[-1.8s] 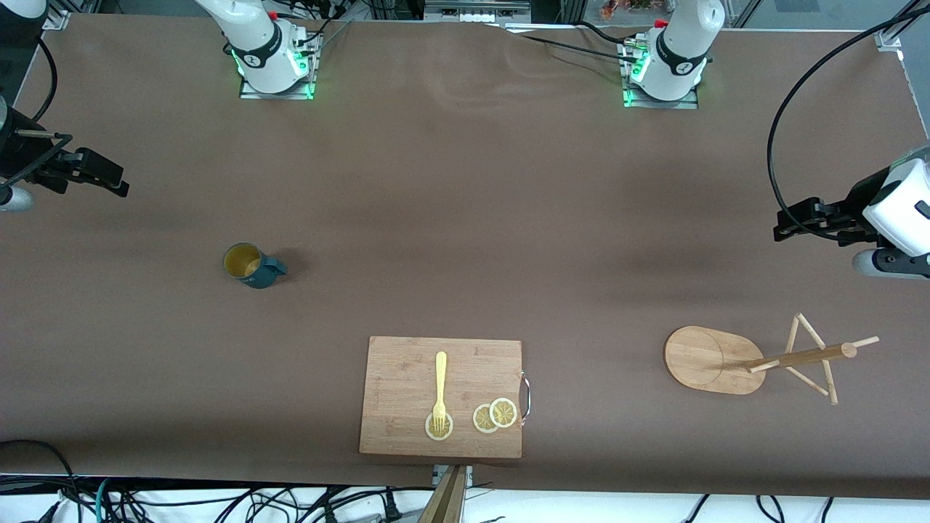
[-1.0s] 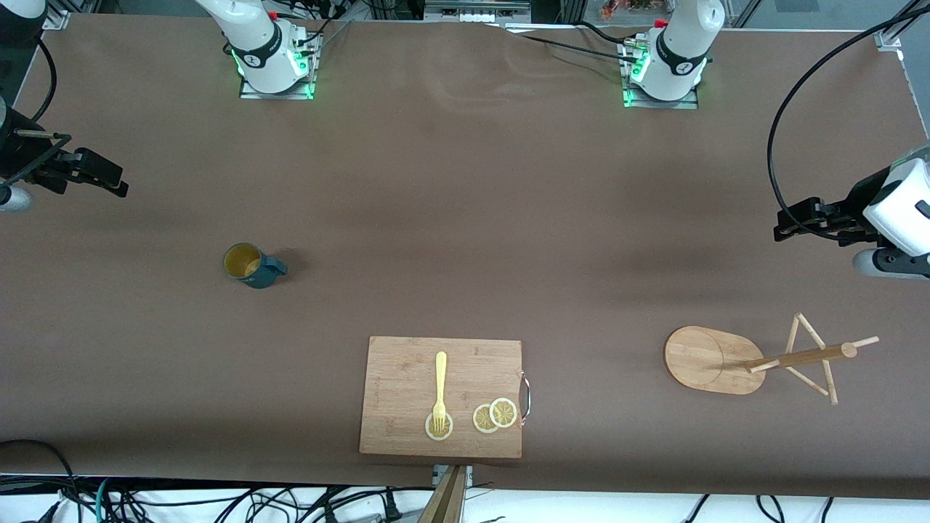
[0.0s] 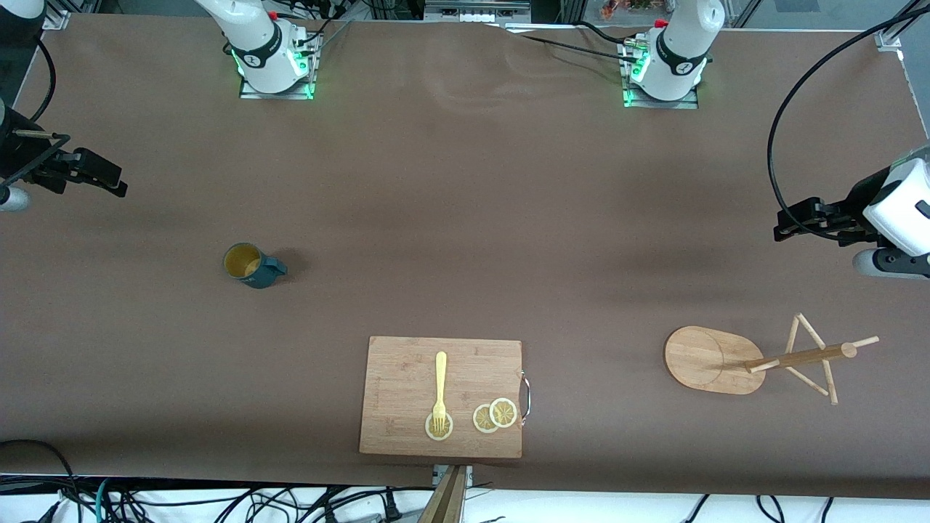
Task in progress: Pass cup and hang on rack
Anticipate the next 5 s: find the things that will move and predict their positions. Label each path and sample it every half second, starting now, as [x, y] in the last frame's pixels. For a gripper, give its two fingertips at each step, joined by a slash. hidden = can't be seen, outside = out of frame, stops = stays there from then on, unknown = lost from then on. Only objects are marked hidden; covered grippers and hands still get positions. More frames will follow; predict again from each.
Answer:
teal mug with yellow interior: [253, 266] [253, 266] [253, 266] [253, 266] [253, 266] [253, 266] [253, 266] [253, 266] [268, 268] [302, 268] [365, 267]
robot's right gripper: [65, 188]/[122, 192] [64, 188]/[121, 192] [81, 198]/[136, 199] [116, 221]/[166, 221] [162, 262]/[206, 261] [196, 269]/[236, 267] [208, 273]/[243, 271] [228, 271]/[232, 270] [227, 272]/[229, 271] [239, 272]/[241, 272] [338, 276]/[340, 276]

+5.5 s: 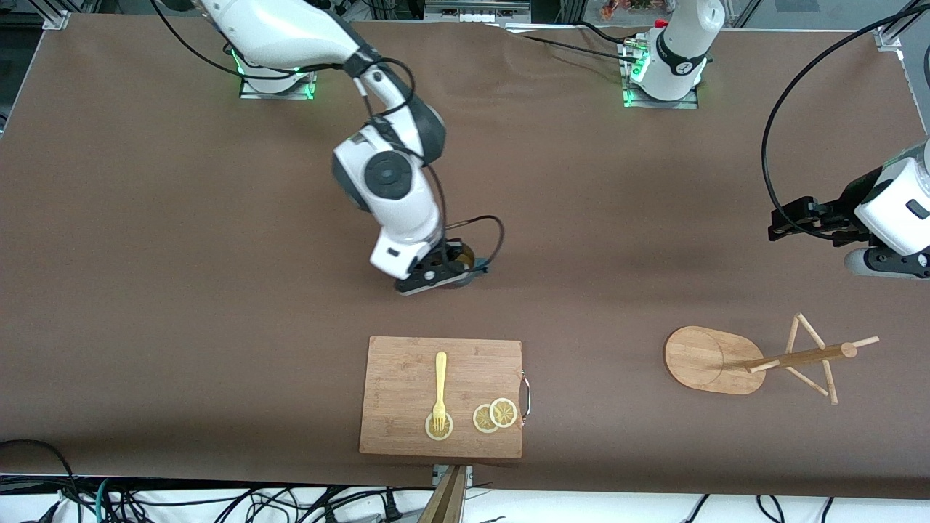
teal mug with yellow interior: [461, 264] [498, 256] stops
robot's left gripper: [773, 234]/[831, 239] [772, 234]/[831, 239] [767, 234]/[824, 241] [736, 224]/[782, 246] [690, 201]/[708, 243] [625, 210]/[629, 254] [578, 215]/[579, 256] [556, 228]/[557, 267] [537, 232]/[539, 268] [522, 232]/[524, 268] [518, 232]/[521, 268]
robot's right gripper: [434, 272]/[436, 272] [480, 258]/[482, 258] [482, 263]/[484, 263] [461, 263]/[490, 257] [341, 238]/[393, 232] [189, 209]/[249, 200] [143, 211]/[201, 198] [128, 204]/[183, 191] [123, 198]/[178, 186] [106, 197]/[161, 186] [60, 181]/[117, 175]

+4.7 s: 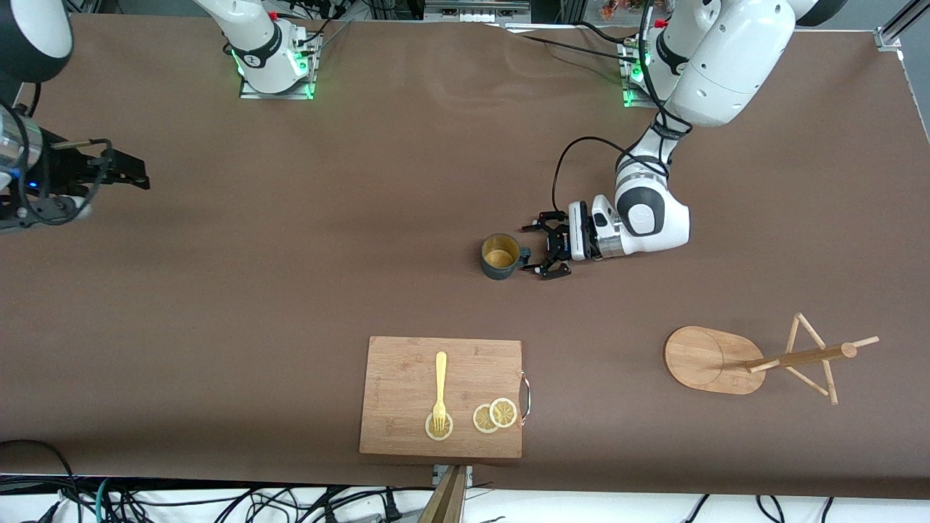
teal mug with yellow interior: [501, 257] [501, 257] [501, 258] [508, 268] [552, 284] [634, 280] [704, 278] [745, 281] [764, 290] [778, 300] [782, 312]
robot's left gripper: [521, 232]/[524, 268] [517, 232]/[520, 268] [512, 246]/[514, 262] [516, 258]/[518, 265] [555, 268]/[556, 276] [642, 257]/[641, 264] [716, 248]/[711, 252] [766, 251]/[759, 252] [785, 257]/[776, 258] [794, 268]/[784, 269] [795, 283]/[784, 283]
robot's right gripper: [91, 194]/[146, 184] [44, 171]/[104, 166] [46, 162]/[105, 165] [52, 164]/[111, 165] [60, 168]/[118, 168] [67, 169]/[125, 168] [70, 164]/[128, 163] [80, 160]/[136, 156] [84, 159]/[139, 155] stops

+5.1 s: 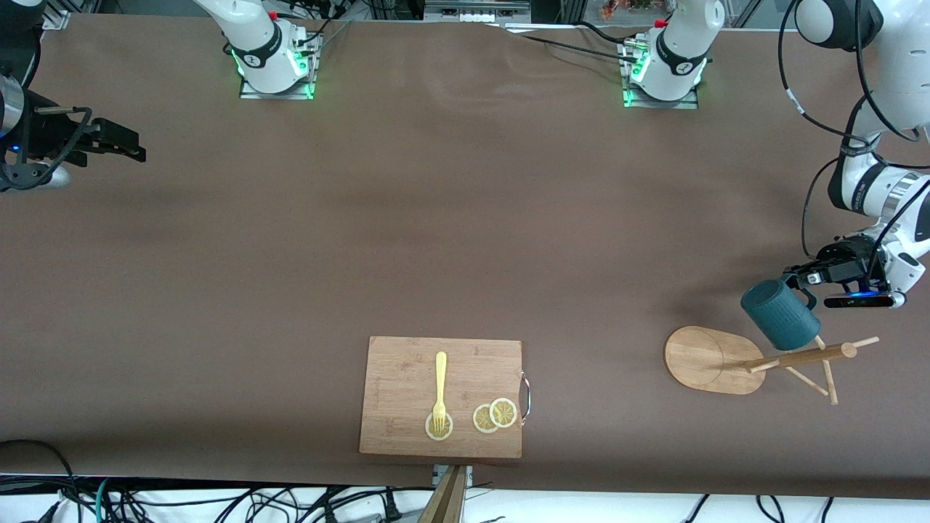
robot's left gripper: [795, 284]/[784, 284] [806, 291]/[795, 292] [806, 296]/[795, 297] [812, 297]/[791, 298] [826, 277]/[776, 282] [808, 239]/[762, 241] [822, 202]/[780, 210] [810, 163]/[801, 184] [779, 187]/[813, 210] [799, 214]/[856, 233] [781, 191]/[843, 198]

